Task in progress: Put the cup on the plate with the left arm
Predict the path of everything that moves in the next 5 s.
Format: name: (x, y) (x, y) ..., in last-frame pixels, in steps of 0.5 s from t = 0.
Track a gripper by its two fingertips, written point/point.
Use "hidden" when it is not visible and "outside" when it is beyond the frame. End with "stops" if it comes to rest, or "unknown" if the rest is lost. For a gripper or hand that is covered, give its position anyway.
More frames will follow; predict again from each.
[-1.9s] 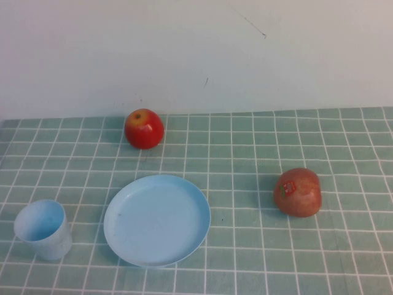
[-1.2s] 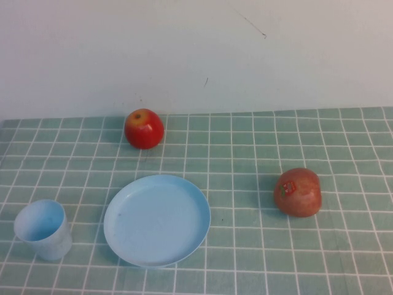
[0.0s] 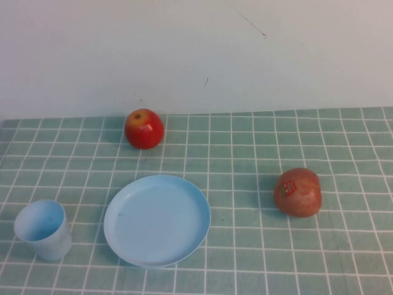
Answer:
light blue cup: (43, 230) (43, 230) (43, 230) (43, 230) (43, 230) (43, 230) (43, 230) (43, 230) (60, 214) (85, 190) (111, 167)
robot's left gripper: outside outside outside outside outside outside outside outside/(20, 203) (8, 221)/(37, 218) (28, 211)/(29, 211) (81, 166)/(81, 166)

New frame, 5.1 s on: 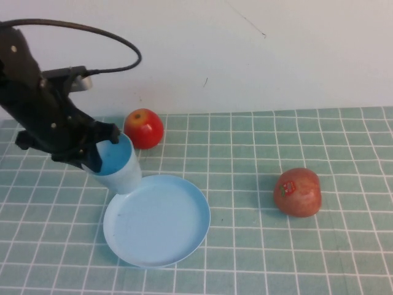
light blue cup: (114, 163) (156, 197) (151, 204) stops
robot's left gripper: (95, 166)/(96, 166) (139, 195)/(142, 195) (124, 171)/(140, 173) (91, 68)/(92, 68) (41, 108)/(41, 108) (57, 192)/(58, 192) (14, 181)/(14, 181) outside outside outside outside

